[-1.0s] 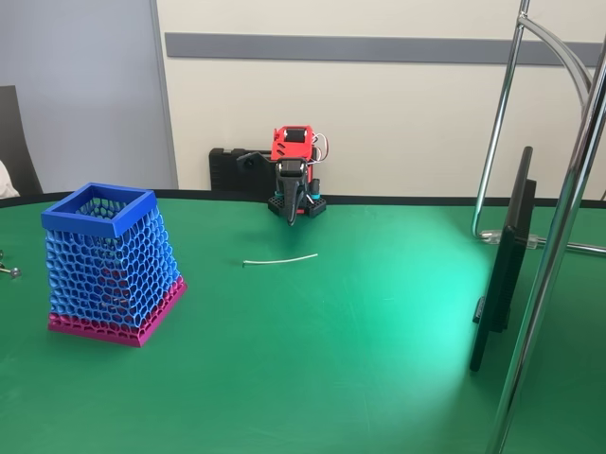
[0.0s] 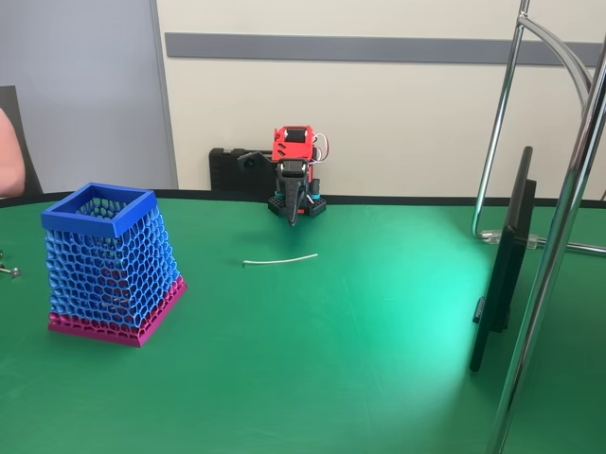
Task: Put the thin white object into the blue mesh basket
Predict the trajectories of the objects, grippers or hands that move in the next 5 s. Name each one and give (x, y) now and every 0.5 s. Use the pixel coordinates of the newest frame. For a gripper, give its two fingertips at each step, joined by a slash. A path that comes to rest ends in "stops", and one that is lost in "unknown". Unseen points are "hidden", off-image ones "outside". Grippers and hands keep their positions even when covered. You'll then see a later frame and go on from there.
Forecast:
gripper: (291, 227)/(291, 227) (291, 227)/(291, 227) (291, 227)/(291, 227) (290, 229)/(290, 229) (276, 226)/(276, 226) (269, 235)/(269, 236) (269, 248)/(268, 252) (264, 255)/(263, 261) (255, 259)/(254, 265) (251, 264)/(249, 269) (246, 263)/(246, 263)

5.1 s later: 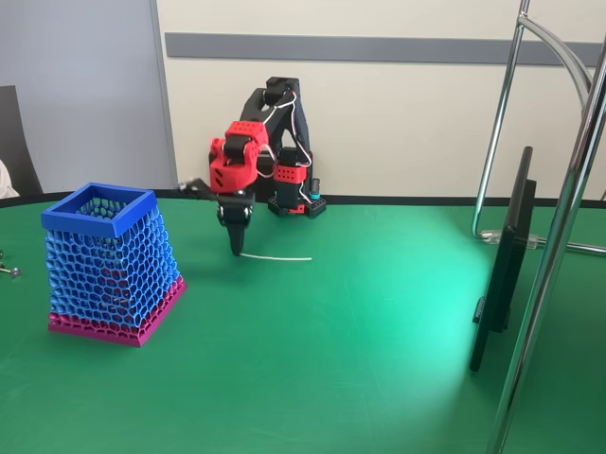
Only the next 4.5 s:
thin white cable tie: (273, 257) (230, 211) (145, 155) (96, 160) (100, 195) (116, 211) hidden hidden hidden hidden
gripper: (240, 258)/(239, 258) (190, 194)/(190, 194) (113, 111)/(113, 110) (62, 101)/(62, 100) (74, 161)/(75, 160) (103, 184)/(109, 181) (170, 182)/(180, 175) (271, 179)/(271, 179) (282, 210)/(282, 210) (286, 220)/(286, 220)

